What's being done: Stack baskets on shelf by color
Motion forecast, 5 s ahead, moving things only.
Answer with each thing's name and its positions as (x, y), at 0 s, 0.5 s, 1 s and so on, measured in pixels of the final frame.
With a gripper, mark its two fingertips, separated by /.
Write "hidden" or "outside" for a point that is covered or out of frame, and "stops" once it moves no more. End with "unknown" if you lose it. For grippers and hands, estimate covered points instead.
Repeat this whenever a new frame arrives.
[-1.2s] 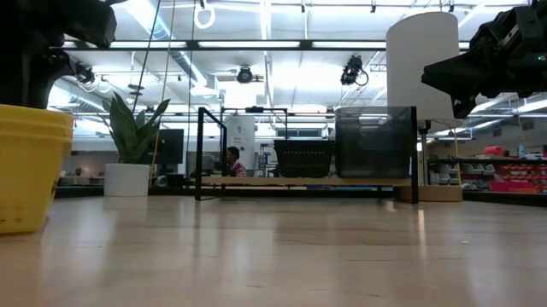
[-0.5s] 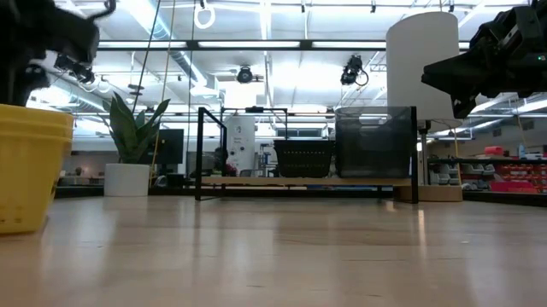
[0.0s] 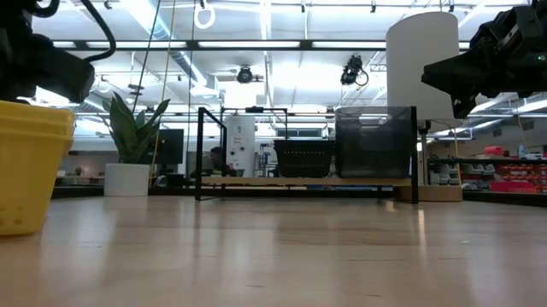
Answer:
yellow plastic basket: (1, 168) (62, 171) (123, 173) (160, 175) (161, 175) (162, 175) (179, 161) (206, 138) (230, 122) (242, 134) (243, 152)
robot's left gripper: outside (49, 172)/(48, 171) (170, 146)/(168, 145) (184, 141)/(179, 142) (182, 102)/(179, 83) (176, 155)/(169, 151) (155, 186)/(153, 187) (189, 128)/(189, 129) (226, 129)/(226, 129) (238, 136)/(238, 136) (242, 136)/(241, 139)

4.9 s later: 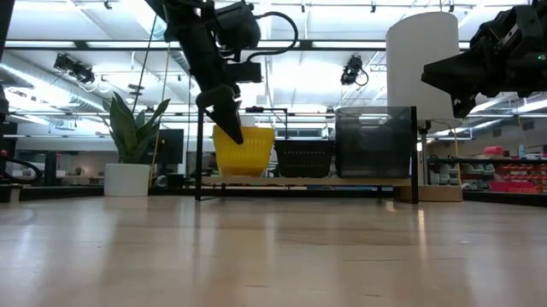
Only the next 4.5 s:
robot's left gripper: (239, 137)/(239, 139) (240, 127)/(240, 130) (240, 69)/(240, 67) (192, 52)/(191, 50) (161, 56)/(161, 55) (154, 52)/(153, 51) (154, 56)/(153, 54) stops

